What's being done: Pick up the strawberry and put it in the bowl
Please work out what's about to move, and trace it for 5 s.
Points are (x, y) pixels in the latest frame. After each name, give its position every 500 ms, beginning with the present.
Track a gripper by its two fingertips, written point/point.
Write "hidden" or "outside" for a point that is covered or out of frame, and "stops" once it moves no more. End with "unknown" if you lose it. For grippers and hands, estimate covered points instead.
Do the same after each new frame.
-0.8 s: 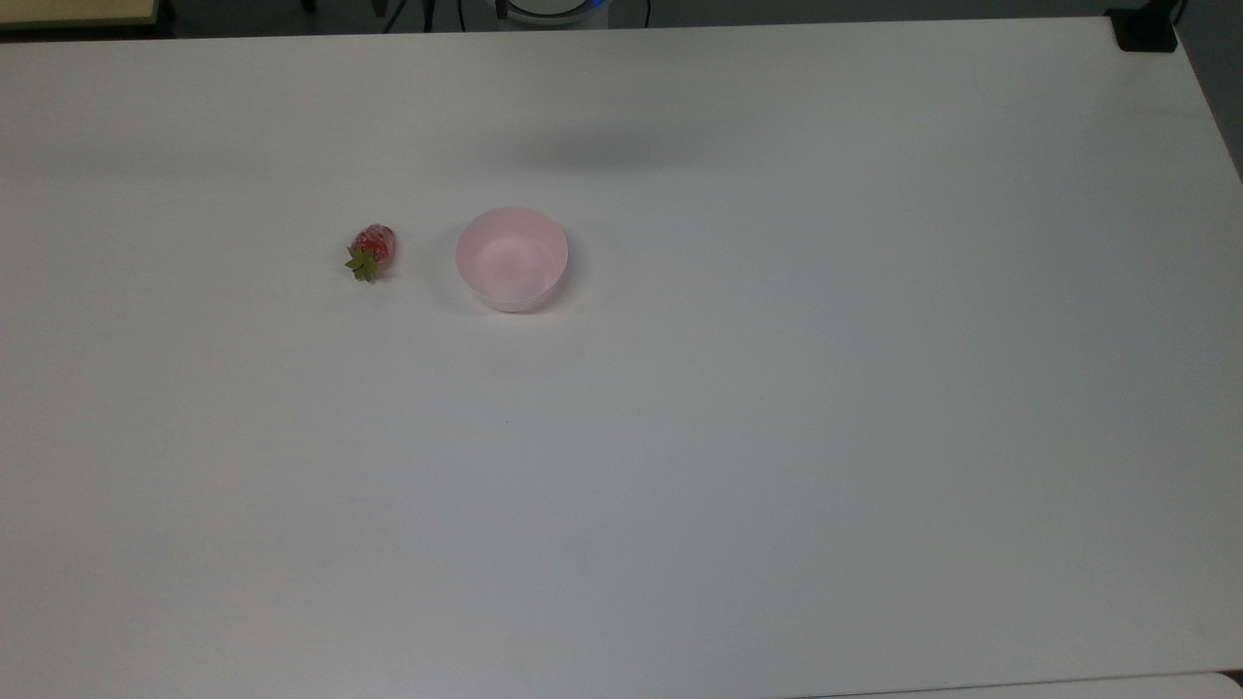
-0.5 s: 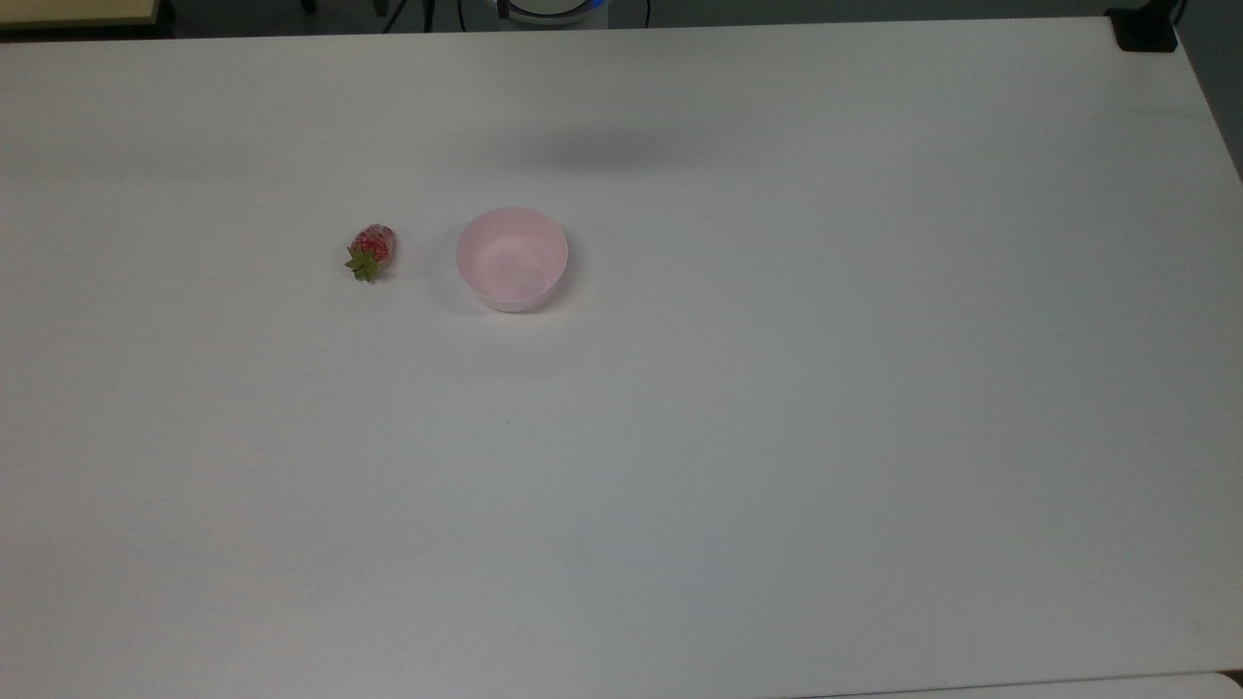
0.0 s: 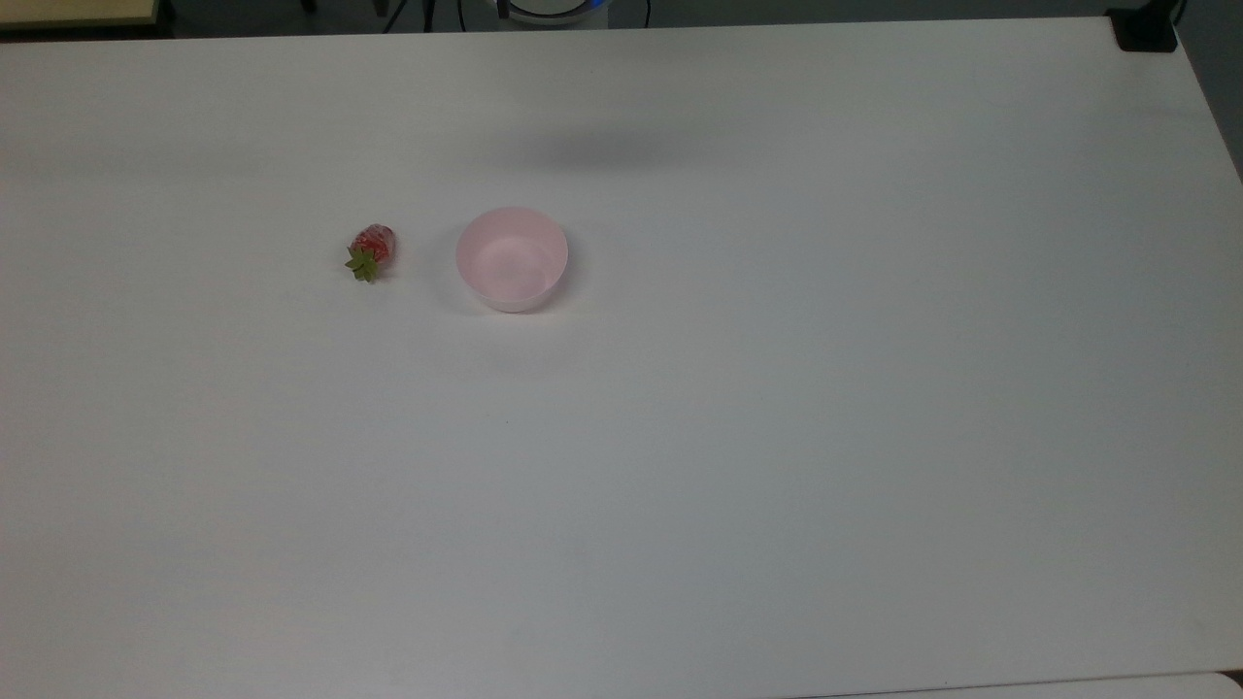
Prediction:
red toy strawberry: (373, 249) (373, 249) (373, 249) (373, 249) (373, 249) (373, 249) (373, 249) (379, 249) (391, 251) stops
green strawberry leaf cap: (363, 264) (363, 264) (363, 264) (363, 264) (363, 264) (363, 264) (363, 264) (372, 266) (389, 269) (395, 273) (392, 282)
gripper: (384, 2)/(494, 2) (380, 2)/(490, 1) (318, 14)/(425, 5) (229, 51)/(321, 52) (234, 137)/(318, 146) (292, 212)/(372, 222) (346, 248)/(421, 262) (366, 257)/(409, 265) (380, 250)/(421, 256) (376, 245)/(431, 248) (388, 250)/(422, 251)

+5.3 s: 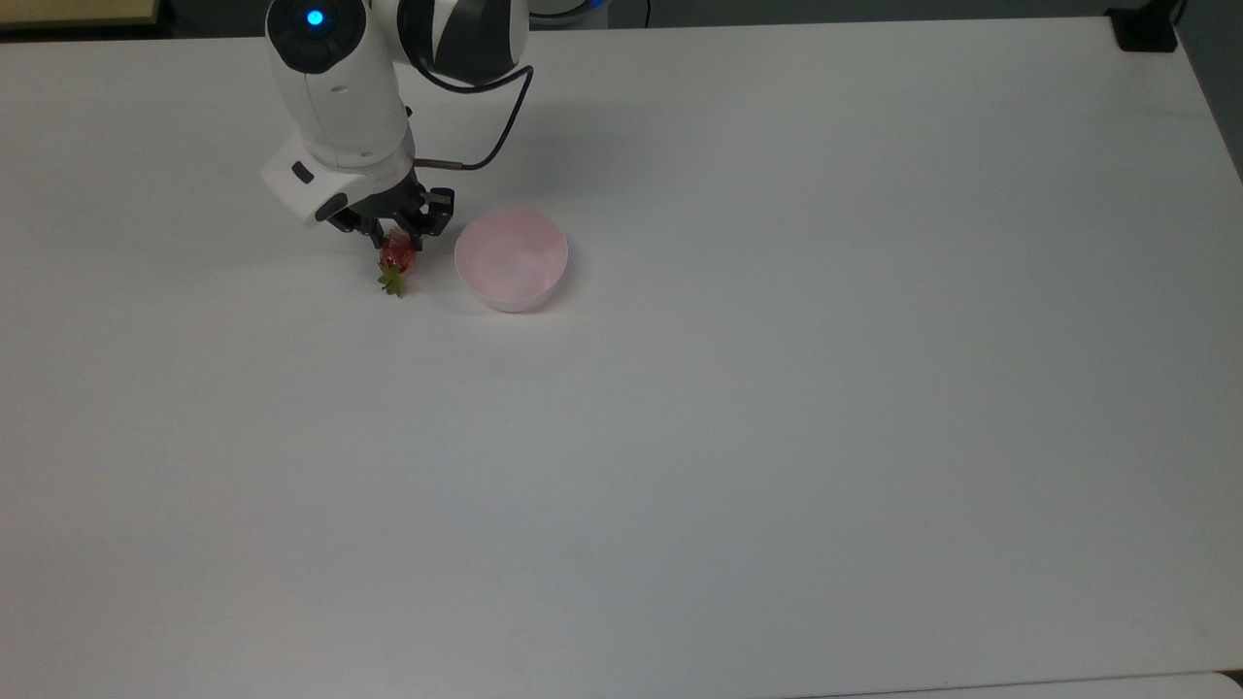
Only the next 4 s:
red toy strawberry: (396, 252) (412, 220) (480, 231) (482, 260) stops
gripper: (387, 249)/(421, 250) (397, 213)/(433, 213) (464, 224)/(500, 222) (460, 233)/(534, 228) (391, 189)/(483, 197) (349, 150)/(444, 164) (318, 61)/(420, 77) (324, 48)/(428, 64) (325, 39)/(431, 55)

